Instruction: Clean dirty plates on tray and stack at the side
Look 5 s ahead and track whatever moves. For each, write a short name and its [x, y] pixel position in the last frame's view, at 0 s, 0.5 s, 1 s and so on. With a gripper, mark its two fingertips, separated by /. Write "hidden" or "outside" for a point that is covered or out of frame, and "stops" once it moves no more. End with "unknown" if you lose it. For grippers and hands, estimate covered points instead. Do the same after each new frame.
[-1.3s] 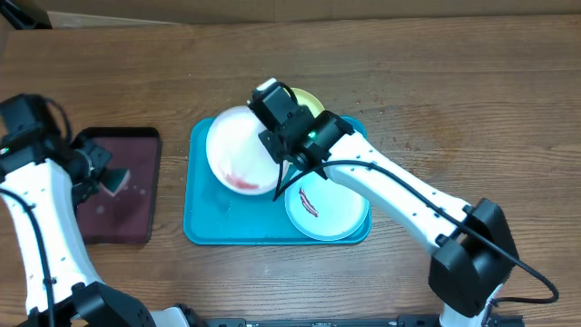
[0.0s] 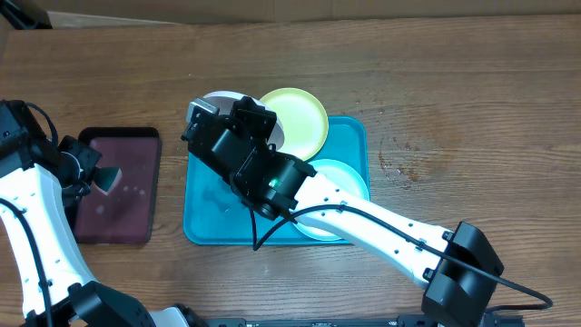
white plate: [241, 126] [308, 108] [375, 89] [429, 78] [425, 95] [421, 109] stops
yellow plate: [289, 125] [289, 125] [289, 125] [289, 125] [289, 125] [289, 125] [289, 125] [286, 128] [273, 142] [245, 169] [251, 163]
green and pink sponge: [102, 178] [102, 178] [102, 178] [102, 178] [102, 178] [102, 178] [102, 178] [102, 178] [109, 172] [151, 148] [214, 146]
robot's left gripper: [92, 173]/[92, 173] [92, 173]/[92, 173] [92, 173]/[92, 173] [92, 173]/[92, 173] [92, 173]/[93, 173] [92, 173]/[92, 172] [92, 173]/[93, 173] [92, 173]/[93, 173] [99, 167]/[99, 167] [147, 143]/[147, 143] [211, 139]/[211, 139]
robot's right gripper: [251, 102]/[251, 102] [261, 95]/[261, 95] [367, 67]/[367, 67] [473, 93]/[473, 93] [447, 112]/[463, 124] [345, 101]/[372, 104] [314, 122]/[338, 119] [323, 123]/[327, 123] [313, 133]/[313, 133] [283, 157]/[283, 157] [291, 158]/[291, 158]

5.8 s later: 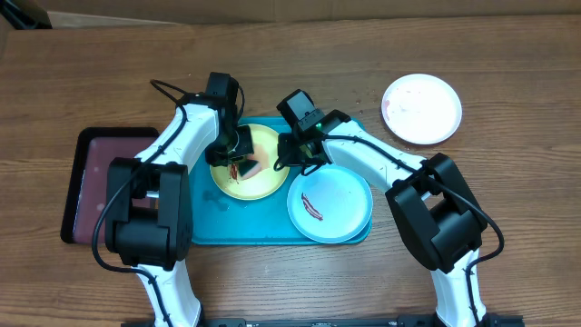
yellow plate: [250, 162] [248, 163] [247, 162] [247, 161] [244, 146] [241, 128] [241, 94] [244, 91] [286, 92] [357, 98] [424, 104]
green and pink sponge: [247, 162] [218, 153] [221, 160] [224, 167] [178, 167] [120, 165] [111, 170] stops
robot's left gripper: [239, 160]/[239, 159] [204, 147]/[205, 147] [251, 145]/[251, 145] [220, 173]/[220, 173] [179, 138]/[180, 138] [115, 160]/[115, 160] [105, 165]/[105, 165] stops
robot's right gripper: [291, 157]/[291, 157] [289, 159]/[289, 159] [291, 157]/[291, 157] [290, 157]/[290, 157] [288, 157]/[288, 157] [279, 107]/[279, 107] [263, 78]/[263, 78] [263, 79]/[263, 79] [327, 76]/[327, 76] [462, 83]/[462, 83] [467, 107]/[469, 109]

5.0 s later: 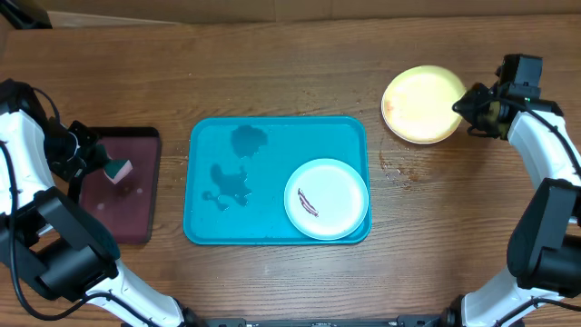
light blue plate: [327, 199] [327, 199] [327, 199] [327, 199] [313, 197] [288, 193] [276, 183] [277, 166] [276, 154] stops
green and pink sponge: [112, 168] [115, 167] [118, 163] [120, 162] [137, 157] [168, 148] [205, 146] [248, 152] [268, 150] [243, 134] [254, 135]
robot's left gripper: [105, 163]/[106, 163] [108, 162]/[108, 162] [115, 159]/[115, 159] [114, 158]/[114, 158] [114, 158]/[114, 158] [143, 146]/[144, 146] [218, 134]/[219, 134] [271, 143]/[271, 143] [272, 151]/[272, 151] [229, 131]/[229, 131] [281, 118]/[281, 118]
robot's right gripper: [466, 108]/[468, 109] [393, 108]/[413, 115] [340, 173]/[359, 160] [342, 174]/[357, 162] [348, 184]/[355, 179] [327, 176]/[327, 176] [307, 164]/[307, 164] [308, 156]/[308, 156] [318, 150]/[318, 150] stops

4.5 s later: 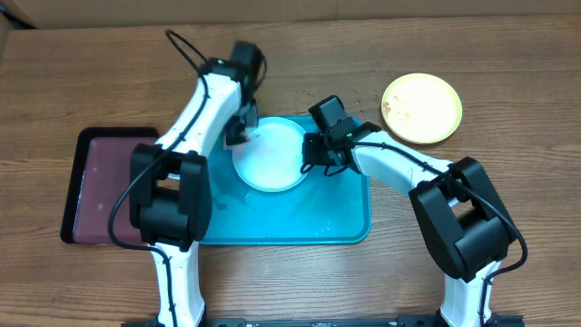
light blue plate: [272, 154] [274, 154] [275, 154] [275, 155] [274, 155] [274, 156] [268, 157] [251, 144] [261, 87] [278, 98] [303, 95]
green and pink sponge: [241, 133] [255, 136] [268, 138] [272, 146] [275, 155] [261, 158] [208, 142] [138, 138] [125, 183] [123, 180] [119, 181]
robot's left gripper: [230, 127]/[230, 127] [282, 120]/[282, 120] [267, 136]/[267, 136] [220, 135]/[220, 135] [268, 136]/[268, 136] [250, 161]/[251, 161] [204, 130]/[204, 130] [117, 141]/[117, 141] [118, 183]/[118, 183] [115, 176]/[115, 176] [107, 180]/[107, 180]
robot's right gripper: [314, 153]/[314, 153] [316, 152]/[316, 152] [316, 152]/[316, 152] [312, 155]/[312, 155] [314, 152]/[314, 152] [314, 152]/[314, 152] [312, 154]/[312, 154] [280, 126]/[280, 126] [284, 77]/[284, 77] [282, 94]/[282, 94] [287, 103]/[287, 103]

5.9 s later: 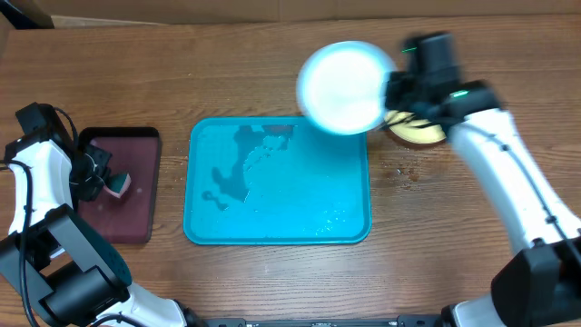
light blue plate: [347, 88] [422, 92] [432, 97] [425, 104] [421, 107] stops
green and pink sponge: [112, 183] [112, 183] [112, 183] [113, 184] [114, 192] [110, 198] [106, 196] hidden [106, 196] stops
robot's left gripper: [104, 180]/[104, 180] [104, 179]/[104, 179] [104, 179]/[104, 179] [104, 179]/[104, 179] [102, 202]/[119, 172] [81, 188]/[99, 157] [83, 175]/[109, 140] [131, 197]/[172, 171] [119, 216]/[165, 184] stops
robot's right gripper: [393, 90]/[393, 90] [474, 110]/[474, 110] [440, 113]/[455, 125] [384, 124]/[402, 131] [366, 109]/[389, 114] [361, 110]/[383, 113] [382, 124]/[406, 126] [410, 158]/[439, 158] [397, 141]/[445, 142] [401, 133]/[450, 132] [396, 160]/[442, 155]

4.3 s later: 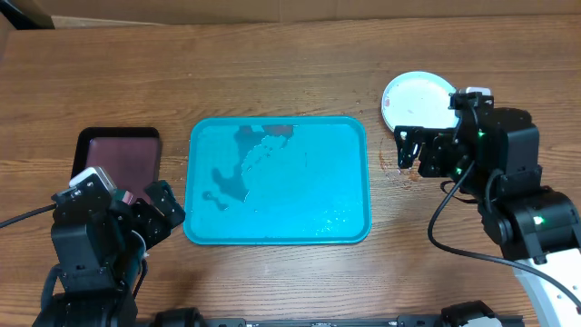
robot's left gripper: [119, 216]/[165, 184] [118, 216]/[164, 184] [118, 216]/[164, 184] [118, 216]/[164, 184] [119, 216]/[164, 184] [119, 216]/[164, 184] [119, 216]/[164, 184] [119, 216]/[164, 184] [119, 216]/[164, 184] [138, 212]/[184, 188] [170, 166]/[220, 174]
robot's right gripper: [397, 130]/[445, 130] [398, 147]/[445, 141] [396, 152]/[443, 147] [403, 168]/[450, 163] [410, 184]/[453, 175] [411, 187]/[454, 175] [426, 183]/[470, 183] stops

